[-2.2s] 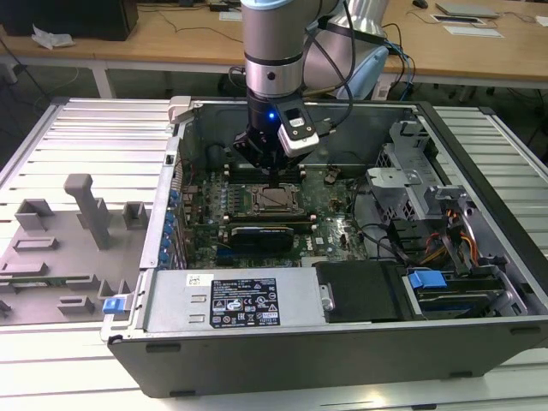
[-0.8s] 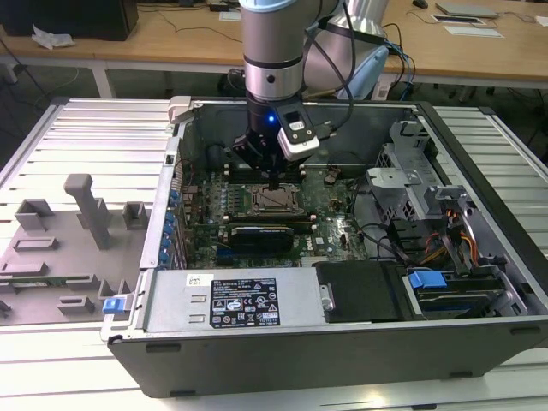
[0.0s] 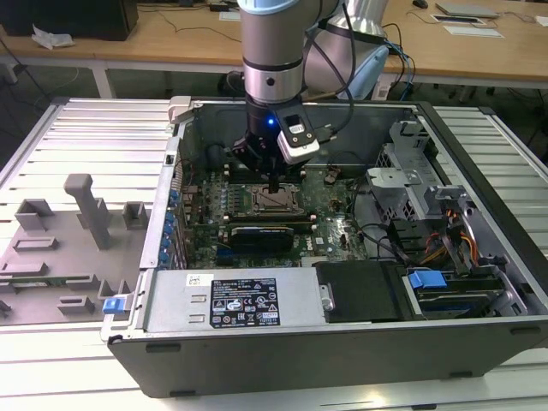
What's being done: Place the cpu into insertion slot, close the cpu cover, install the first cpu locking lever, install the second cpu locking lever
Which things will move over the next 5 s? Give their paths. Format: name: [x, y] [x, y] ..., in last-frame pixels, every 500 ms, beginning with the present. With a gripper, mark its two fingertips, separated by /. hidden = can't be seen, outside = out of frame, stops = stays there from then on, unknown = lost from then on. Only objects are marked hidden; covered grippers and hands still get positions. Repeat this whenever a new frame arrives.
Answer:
gripper: [274, 190]/[274, 190] [274, 191]/[274, 191] [274, 189]/[274, 189] [274, 191]/[274, 191] [275, 197]/[275, 197] [276, 201]/[275, 201] [275, 202]/[275, 202] [275, 203]/[274, 203] [268, 207]/[268, 207] [264, 208]/[264, 208] [262, 209]/[261, 209]

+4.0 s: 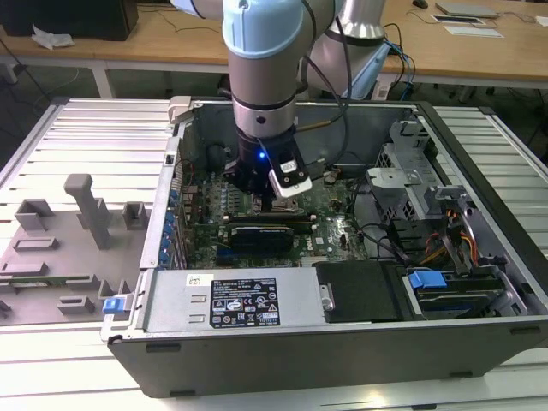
gripper: [268, 207]/[268, 207] [264, 208]/[264, 208] [262, 209]/[261, 209] [258, 209]/[257, 209] [256, 209]/[256, 209] [253, 211]/[253, 211] [253, 211]/[252, 211] [252, 211]/[252, 211] [252, 205]/[252, 205] [255, 205]/[254, 205] [267, 205]/[267, 205]

